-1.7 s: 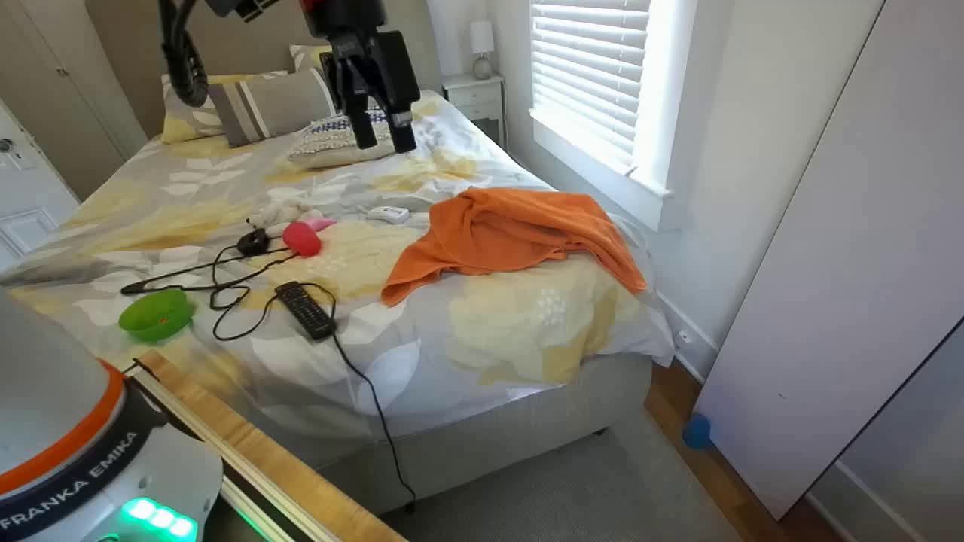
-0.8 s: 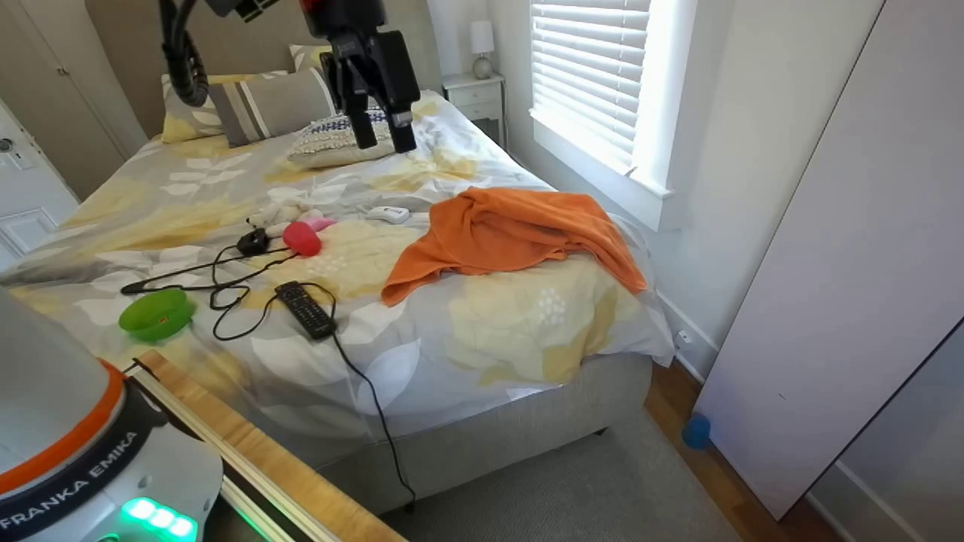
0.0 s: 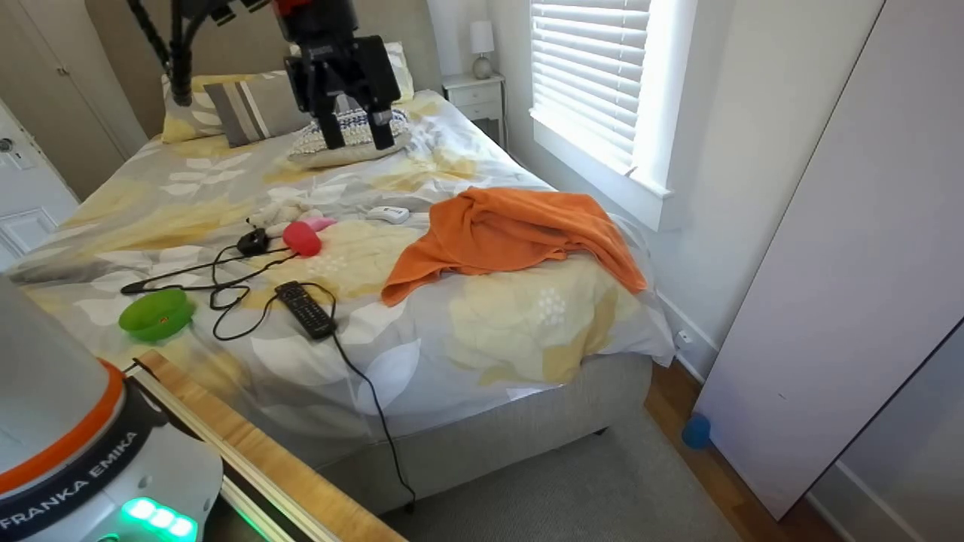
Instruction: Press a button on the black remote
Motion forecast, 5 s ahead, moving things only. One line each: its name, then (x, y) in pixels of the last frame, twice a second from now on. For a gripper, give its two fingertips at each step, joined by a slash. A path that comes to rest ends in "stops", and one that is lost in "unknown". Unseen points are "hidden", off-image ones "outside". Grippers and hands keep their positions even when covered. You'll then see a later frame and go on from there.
gripper: (387, 147)/(341, 149) (317, 140)/(258, 143) (273, 116)/(211, 125) (260, 126)/(199, 138) (260, 125)/(199, 138) (240, 149)/(178, 161) (241, 186)/(183, 197) (265, 216)/(212, 227) (286, 234)/(237, 244) (289, 246)/(241, 255) (289, 244)/(241, 254)

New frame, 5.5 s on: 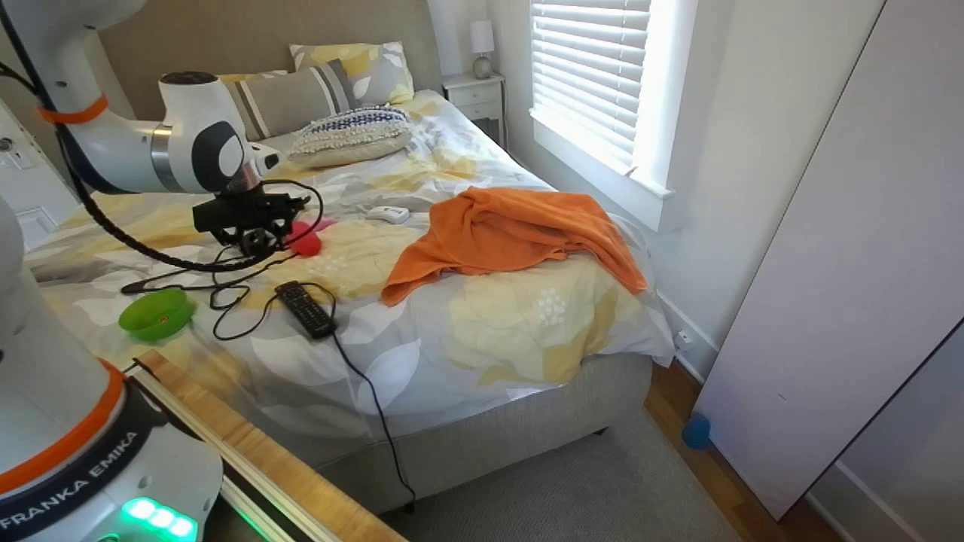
gripper: (281, 248)/(249, 255) (276, 261)/(270, 263) (270, 280)/(270, 280) (276, 284)/(275, 284) stops

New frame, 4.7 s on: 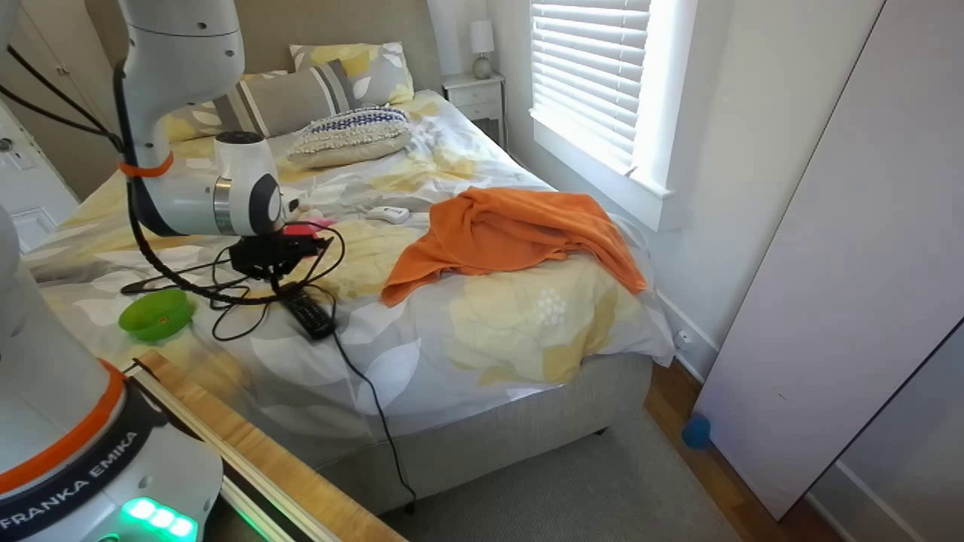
gripper: (276, 287)/(276, 287) (278, 287)/(277, 287) (277, 287)/(277, 287) (277, 289)/(277, 289) (281, 288)/(280, 288) (281, 291)/(281, 291) (282, 294)/(282, 294) (285, 296)/(285, 296) (289, 299)/(289, 299) stops

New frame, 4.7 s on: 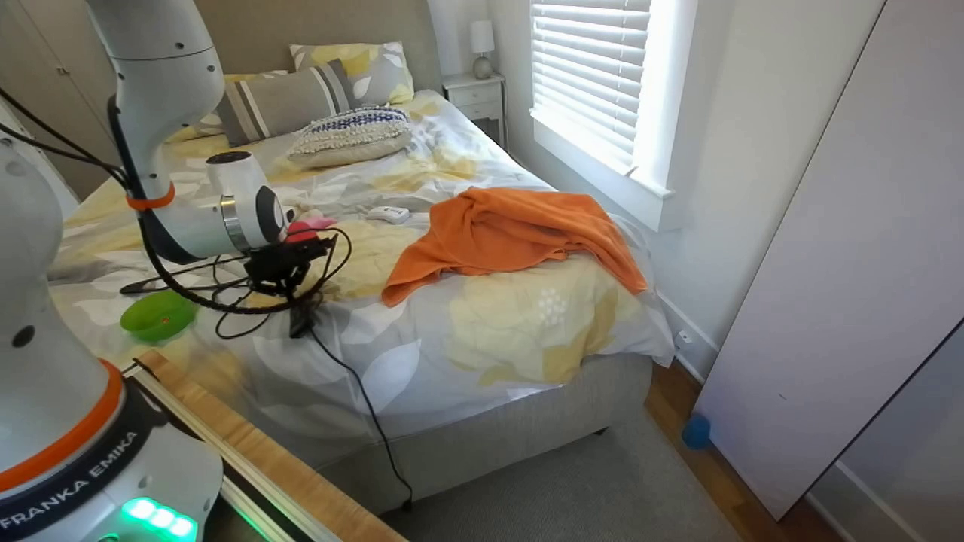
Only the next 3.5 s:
gripper: (292, 300)/(291, 300) (293, 302)/(293, 302) (293, 301)/(293, 301) (292, 294)/(292, 294) (280, 276)/(279, 276) (279, 257)/(277, 257) (298, 231)/(269, 235) (276, 187)/(227, 198)

